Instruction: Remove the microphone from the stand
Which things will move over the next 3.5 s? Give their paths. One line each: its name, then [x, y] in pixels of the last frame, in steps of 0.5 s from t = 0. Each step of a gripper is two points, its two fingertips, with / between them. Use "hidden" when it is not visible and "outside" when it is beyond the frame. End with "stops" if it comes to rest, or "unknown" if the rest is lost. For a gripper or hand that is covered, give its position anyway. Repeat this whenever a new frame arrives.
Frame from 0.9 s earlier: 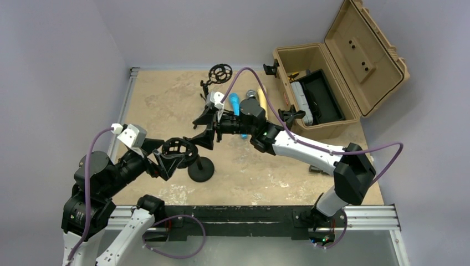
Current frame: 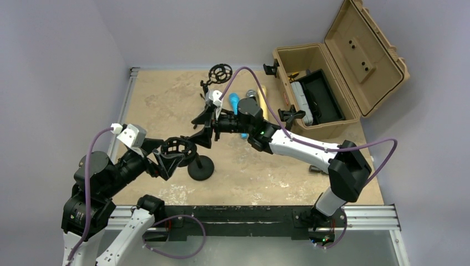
robot's left gripper: [164, 140]/[183, 154] [164, 140]/[183, 154] [164, 140]/[183, 154] [156, 140]/[177, 152] [149, 140]/[172, 150] [149, 139]/[172, 150] [150, 138]/[173, 149] [155, 135]/[176, 144]
robot's right gripper: [187, 140]/[191, 123] [187, 137]/[191, 120] [185, 137]/[189, 121] [186, 137]/[191, 120] [191, 140]/[197, 125] [191, 145]/[198, 132] [191, 144]/[199, 130] [203, 107]/[220, 94]

